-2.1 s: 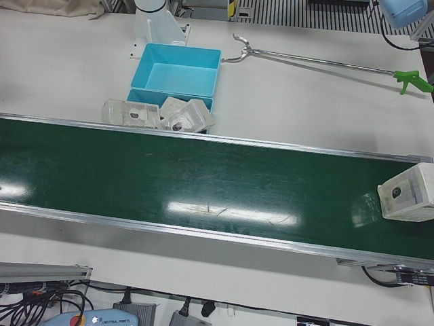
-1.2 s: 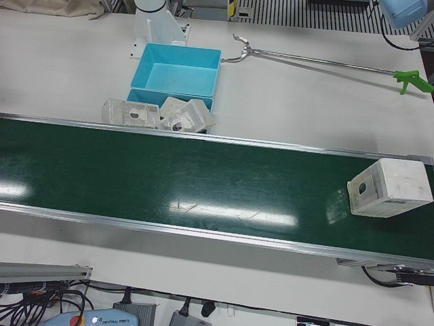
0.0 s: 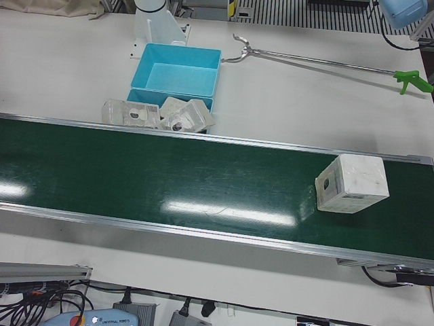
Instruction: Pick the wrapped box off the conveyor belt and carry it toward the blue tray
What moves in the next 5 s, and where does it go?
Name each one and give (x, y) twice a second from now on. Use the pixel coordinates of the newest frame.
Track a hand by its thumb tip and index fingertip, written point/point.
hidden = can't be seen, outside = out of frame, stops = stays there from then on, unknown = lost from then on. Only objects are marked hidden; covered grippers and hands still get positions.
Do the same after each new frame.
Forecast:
white plastic-wrapped box: (351, 184) (337, 183) (323, 181) (303, 179) (281, 176) (267, 174) (250, 172) (231, 170) (213, 168) (197, 167) (181, 165)

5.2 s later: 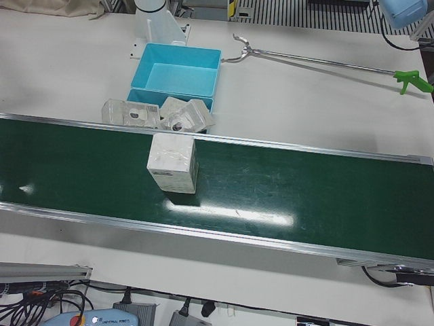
white plastic-wrapped box: (174, 164) (157, 162) (140, 160) (124, 158) (110, 156) (97, 155) (81, 153) (65, 151) (50, 149) (36, 148) (23, 146)

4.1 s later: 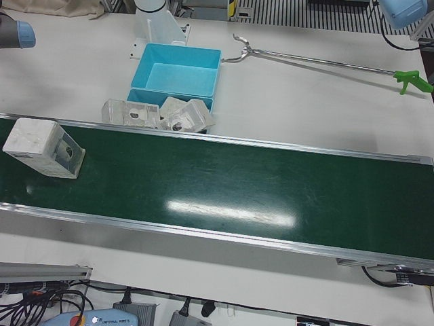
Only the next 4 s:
white plastic-wrapped box: (45, 149) (33, 147) (20, 146) (18, 122) (32, 85) (91, 64) (131, 69) (164, 83) (186, 92)
five-fingered robot hand: outside outside (19, 104)/(17, 164) (18, 89)/(16, 143) (26, 63)/(27, 111) (85, 41)/(94, 92) (101, 34)/(107, 88) (102, 31)/(103, 90) (104, 29)/(100, 92)

